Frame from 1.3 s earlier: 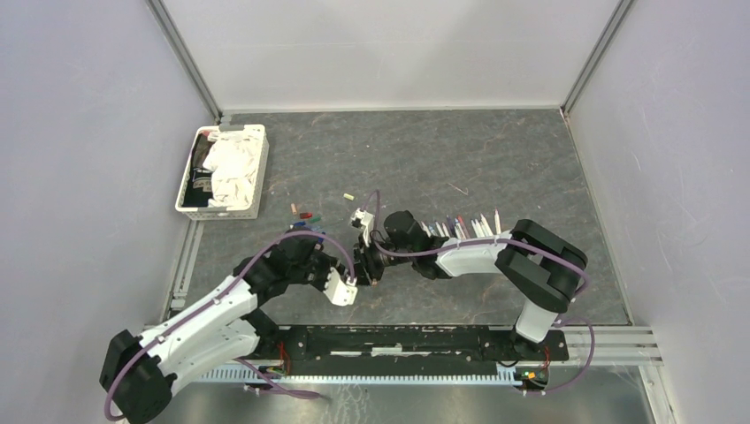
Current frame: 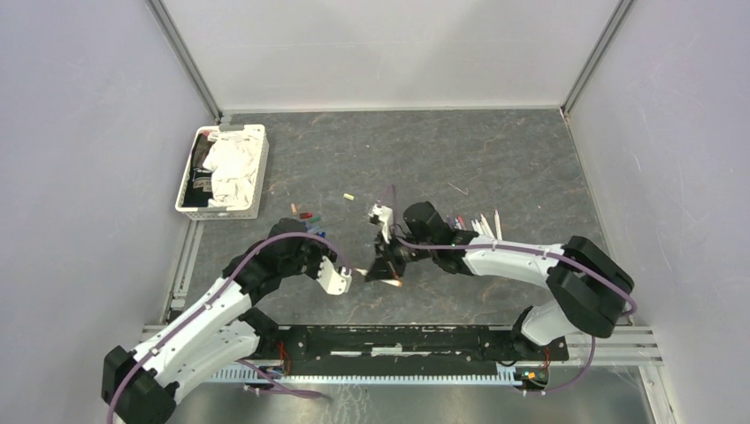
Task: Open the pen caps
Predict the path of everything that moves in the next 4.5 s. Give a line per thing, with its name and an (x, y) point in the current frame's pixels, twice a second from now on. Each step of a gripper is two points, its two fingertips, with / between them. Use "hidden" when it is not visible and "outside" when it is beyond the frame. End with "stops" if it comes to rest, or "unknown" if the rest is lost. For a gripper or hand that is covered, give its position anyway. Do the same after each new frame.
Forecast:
white pen with orange end: (380, 278) (434, 261) (465, 235) (472, 233) stops
robot's left gripper: (327, 242)/(326, 245) (330, 227)/(329, 230) (338, 233)/(338, 236) (332, 219)/(338, 246) (328, 182)/(341, 207) (302, 168)/(324, 189) (262, 171)/(292, 178) (272, 205)/(299, 208) (277, 207)/(305, 211) (271, 198)/(300, 201)
robot's right gripper: (366, 277)/(366, 277) (411, 256)/(411, 256) (465, 214)/(465, 214) (470, 219)/(470, 219) (468, 220)/(470, 220) (460, 217)/(475, 215) (503, 195)/(535, 203) (523, 224)/(555, 234) (520, 218)/(552, 227) (521, 212)/(553, 221)

